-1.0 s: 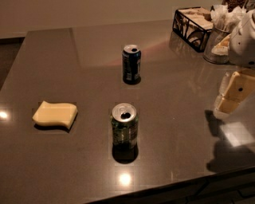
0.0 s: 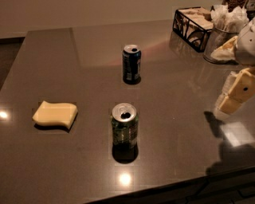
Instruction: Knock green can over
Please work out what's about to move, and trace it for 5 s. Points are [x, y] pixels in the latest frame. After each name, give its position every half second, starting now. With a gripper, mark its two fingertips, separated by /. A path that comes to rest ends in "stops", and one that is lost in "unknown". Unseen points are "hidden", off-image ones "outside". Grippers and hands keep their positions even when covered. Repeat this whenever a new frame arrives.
green can: [125, 127] [125, 127] [125, 127] [125, 127] [125, 127] [124, 127] [124, 127] [133, 116] [144, 100] [148, 96] [150, 91]
robot gripper: [212, 55]/[217, 117] [189, 62]/[198, 131] [167, 70]/[177, 141] [147, 79]/[153, 149] [127, 88]/[130, 157] [123, 98]/[124, 149] [118, 108]/[118, 140] [128, 95]/[126, 124] [142, 80]/[137, 104] [147, 76]/[140, 98] [148, 72]/[141, 93]

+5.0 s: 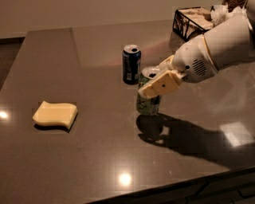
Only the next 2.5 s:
green can: [150, 91] [149, 82] [150, 80] [150, 83] [150, 87] [149, 91]
robot gripper: [148, 72]/[141, 93] [148, 64]/[140, 83] [147, 63]/[140, 81] [146, 66]/[139, 84] [144, 71]/[138, 89] [142, 76]/[137, 93]

